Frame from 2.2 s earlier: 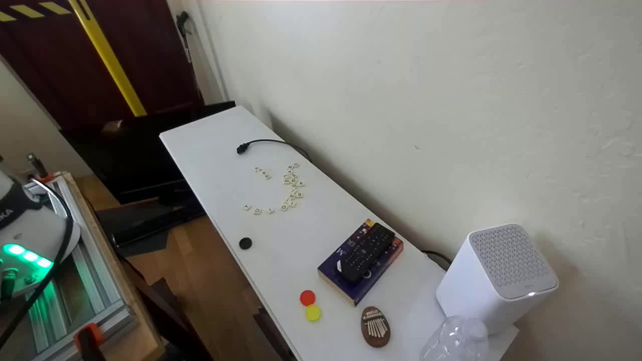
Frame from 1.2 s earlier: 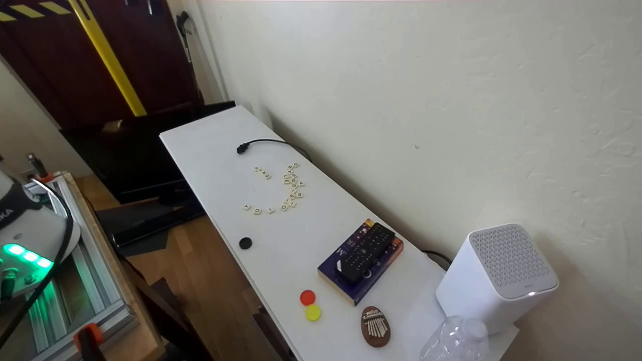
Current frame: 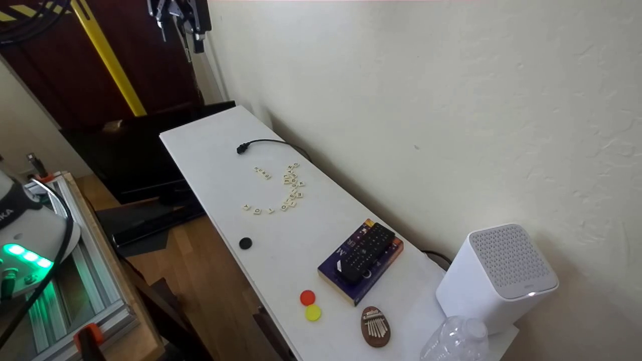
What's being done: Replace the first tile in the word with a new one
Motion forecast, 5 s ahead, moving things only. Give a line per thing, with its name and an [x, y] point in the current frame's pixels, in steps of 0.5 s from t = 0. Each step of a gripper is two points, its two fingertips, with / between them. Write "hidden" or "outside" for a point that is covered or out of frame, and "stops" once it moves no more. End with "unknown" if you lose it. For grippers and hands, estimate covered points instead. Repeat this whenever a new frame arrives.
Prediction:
gripper: [200, 51]/[173, 42] [204, 62]/[179, 54] [215, 80]/[192, 72] [220, 101]/[199, 91] [218, 122]/[198, 112] [219, 121]/[198, 111] [229, 131]/[210, 119] [238, 142]/[220, 130] [242, 151]/[231, 144] [245, 157]/[244, 156] [250, 161]/[250, 161]

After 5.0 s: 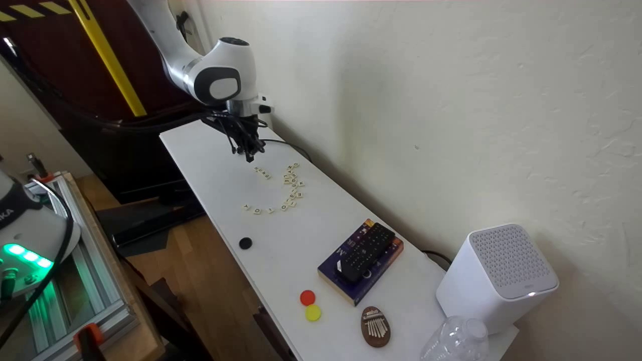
gripper: [250, 161]/[250, 161] [252, 166]/[251, 166] [252, 169]/[252, 169] [253, 167]/[253, 167] [254, 167]/[254, 167] [254, 166]/[254, 166] [255, 163]/[255, 163] [260, 161]/[260, 161] [266, 162]/[265, 162] [272, 160]/[272, 160] [273, 162]/[273, 162]

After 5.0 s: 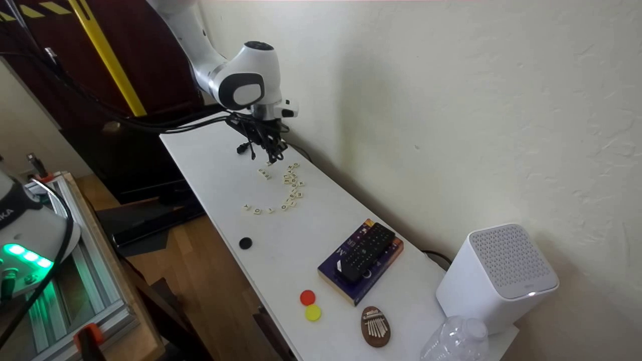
cream letter tile: [287, 178] [287, 178] [287, 178] [287, 178] [287, 178] [287, 178] [285, 176] [279, 173] [274, 171] [270, 170] [267, 168]
gripper: [273, 162]/[273, 162] [277, 170]/[276, 170] [280, 173]/[280, 173] [281, 173]/[281, 173] [285, 174]/[285, 174] [285, 176]/[285, 176] [284, 174]/[284, 174] [279, 170]/[279, 170] [273, 167]/[273, 167] [268, 166]/[268, 166] [266, 165]/[265, 165]

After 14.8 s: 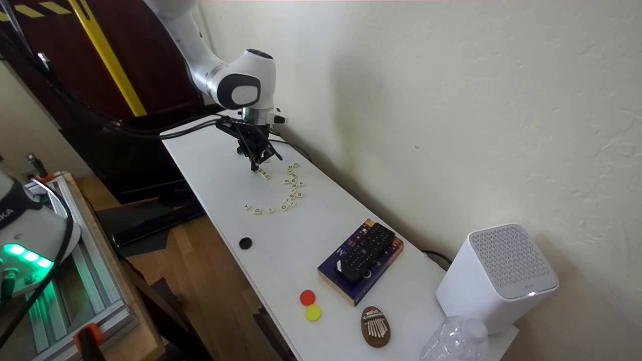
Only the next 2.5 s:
gripper: [255, 170]/[255, 170] [255, 170]/[255, 170] [258, 166]/[258, 166] [257, 162]/[257, 162] [259, 161]/[251, 156] [260, 159]/[242, 148]

